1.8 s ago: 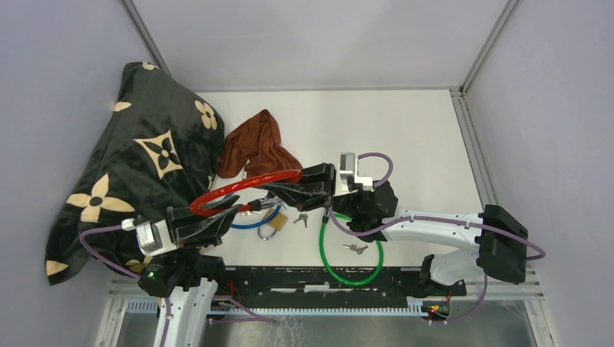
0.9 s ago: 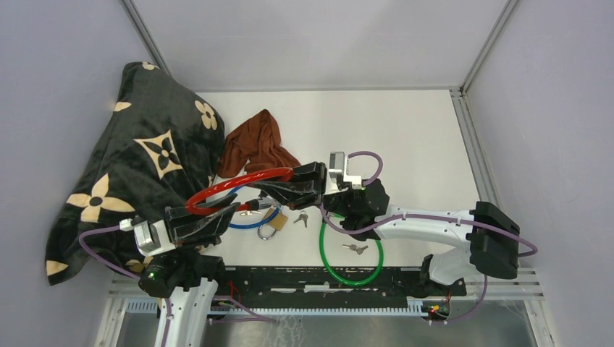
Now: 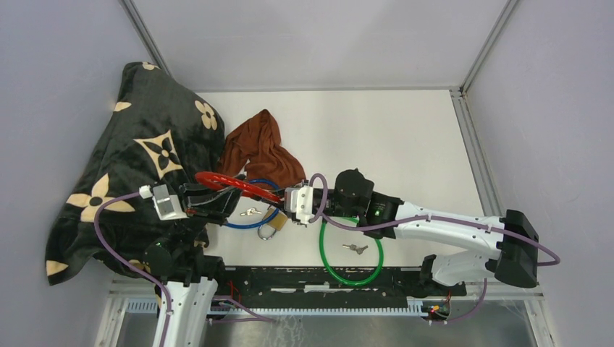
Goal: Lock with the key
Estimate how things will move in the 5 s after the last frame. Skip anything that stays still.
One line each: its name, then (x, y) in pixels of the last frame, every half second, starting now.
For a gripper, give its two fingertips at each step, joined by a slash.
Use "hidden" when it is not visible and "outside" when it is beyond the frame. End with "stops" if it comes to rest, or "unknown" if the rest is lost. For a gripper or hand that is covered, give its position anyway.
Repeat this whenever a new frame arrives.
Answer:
red cable lock: (240, 189) (240, 188) (240, 186) (239, 187) (238, 188) (243, 188) (251, 186) (255, 185) (255, 185) (253, 182) (248, 174)
bunch of silver keys: hidden hidden hidden hidden hidden hidden hidden hidden (245, 190) (248, 191) (259, 188)
robot's left gripper: (244, 175)/(245, 177) (247, 180)/(248, 181) (247, 184)/(248, 186) (247, 180)/(250, 189) (253, 179)/(256, 187) (254, 177)/(256, 179) (246, 169)/(247, 170) (240, 166)/(242, 167) (230, 166)/(232, 166) stops
robot's right gripper: (262, 199)/(262, 194) (264, 200)/(265, 182) (262, 202)/(262, 189) (262, 202)/(262, 193) (262, 201)/(262, 192) (265, 199)/(266, 186) (285, 188)/(289, 166) (297, 193)/(303, 164) (292, 207)/(297, 181) (289, 213)/(294, 190) (296, 206)/(296, 203)

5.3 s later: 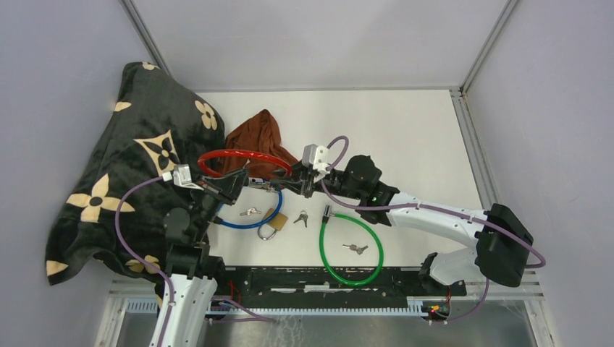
red cable lock: (245, 169) (222, 164) (223, 166) (218, 165) (215, 168) (213, 172) (211, 175) (211, 175) (208, 169) (204, 158) (208, 156)
robot's left gripper: (244, 167)/(245, 167) (241, 164)/(241, 164) (241, 164)/(241, 164) (240, 164)/(241, 164) (235, 160)/(235, 160) (235, 161)/(236, 161) stops
robot's right gripper: (270, 177)/(271, 174) (243, 168)/(243, 164) (248, 167)/(249, 163) (247, 166)/(248, 162) (239, 163)/(239, 159) (240, 181)/(241, 159) (262, 181)/(263, 156) (263, 182)/(264, 168) (261, 172)/(261, 172) (264, 173)/(264, 173) (267, 186)/(267, 169)

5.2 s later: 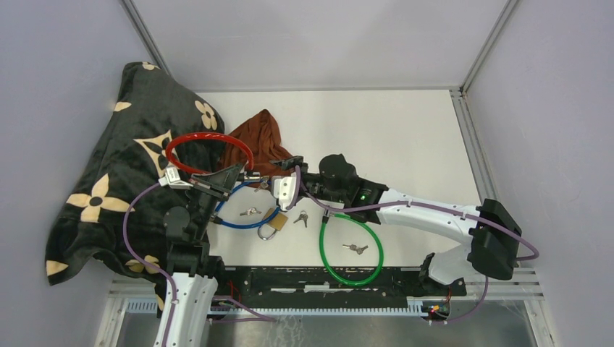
red cable lock: (209, 155) (209, 155) (207, 156) (206, 157) (210, 161) (214, 162) (217, 161) (218, 161) (220, 160) (220, 158) (303, 151)
bunch of silver keys: (265, 181) (264, 179) hidden hidden (282, 175) (320, 173) (363, 170) hidden (374, 164) hidden (374, 164)
robot's left gripper: (239, 164)/(239, 163) (239, 163)/(239, 163) (238, 163)/(239, 162) (236, 161)/(236, 161) (242, 168)/(242, 167) (230, 164)/(231, 163) (236, 168)/(237, 167) (238, 170)/(239, 169) (238, 171)/(239, 170) (239, 172)/(240, 171) (232, 178)/(241, 168)
robot's right gripper: (269, 186)/(270, 162) (264, 182)/(264, 168) (263, 172)/(263, 172) (260, 170)/(260, 170) (278, 176)/(278, 176) (320, 163)/(320, 163) (366, 172)/(367, 172) (310, 185)/(320, 159) (262, 190)/(266, 155) (239, 142)/(239, 141) (316, 129)/(317, 128)

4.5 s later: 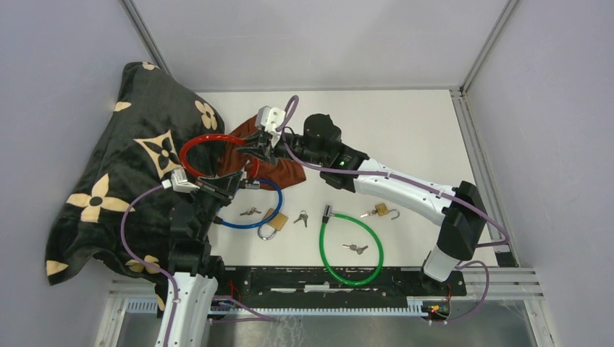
red cable lock: (220, 158) (309, 150) (354, 165) (362, 170) stops
small brass padlock with key: (383, 211) (383, 211) (383, 211) (383, 211) (383, 211) (382, 211) (381, 210) (375, 209) (361, 209) (345, 209) (338, 214)
robot's left gripper: (239, 172)/(240, 171) (232, 178)/(241, 168) (232, 179)/(241, 169) (232, 178)/(240, 169) (231, 178)/(240, 169) (232, 178)/(241, 169) (233, 177)/(241, 169) (239, 176)/(249, 172) (302, 196)/(307, 219) (340, 192)/(336, 212) (339, 200)/(336, 217)
robot's right gripper: (239, 142)/(240, 141) (324, 130)/(325, 129) (376, 150)/(383, 148) (384, 169)/(398, 163) (382, 216)/(395, 208) (379, 211)/(394, 201) (379, 215)/(391, 204) (379, 211)/(380, 211) (367, 215)/(367, 215) (352, 212)/(352, 212) (344, 216)/(344, 216)

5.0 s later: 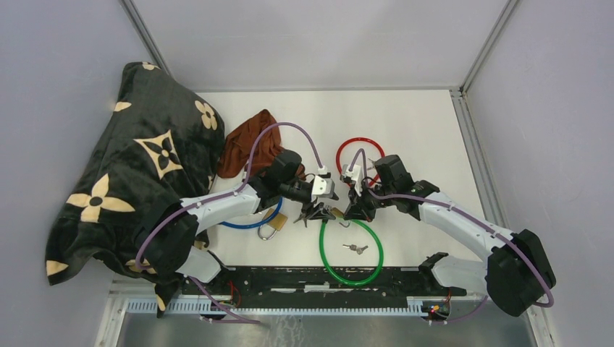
small brass padlock with key: (338, 215) (337, 213) (335, 211) (332, 204) (328, 199) (326, 197) (324, 196) (322, 193) (320, 187) (319, 189) (319, 196)
robot's left gripper: (339, 201)/(336, 218) (338, 208)/(337, 211) (337, 210)/(336, 212) (335, 201)/(335, 202) (329, 199)/(329, 200) (327, 200)/(327, 200) (326, 198)/(326, 198) (325, 196)/(325, 197) (325, 189)/(326, 190) (324, 191)/(324, 192) (321, 199)/(321, 200)
robot's right gripper: (344, 216)/(344, 216) (343, 215)/(343, 215) (342, 211)/(342, 211) (341, 203)/(347, 186) (335, 197)/(336, 191) (334, 198)/(334, 193) (331, 197)/(331, 197) (327, 196)/(327, 196) (322, 188)/(322, 188) (327, 212)/(326, 193) (335, 208)/(336, 187)

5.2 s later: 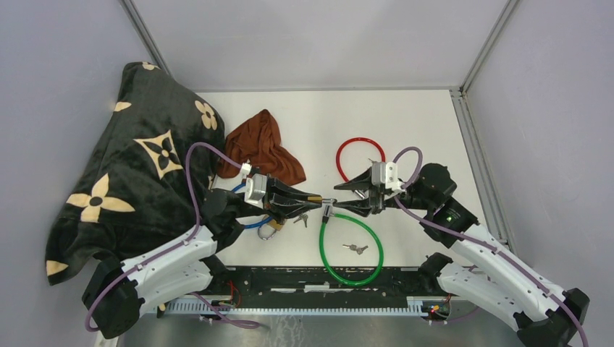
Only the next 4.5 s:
small brass padlock with key: (319, 199) (319, 200) (319, 200) (320, 193) (321, 187) (323, 190) (323, 192) (319, 193) stops
robot's right gripper: (333, 203)/(334, 187) (332, 200)/(332, 200) (330, 202)/(330, 202) (328, 197)/(328, 197) (324, 192)/(324, 192) (322, 199)/(322, 199) (325, 201)/(325, 194) (334, 205)/(337, 181) (327, 201)/(327, 195) (326, 196)/(326, 196)

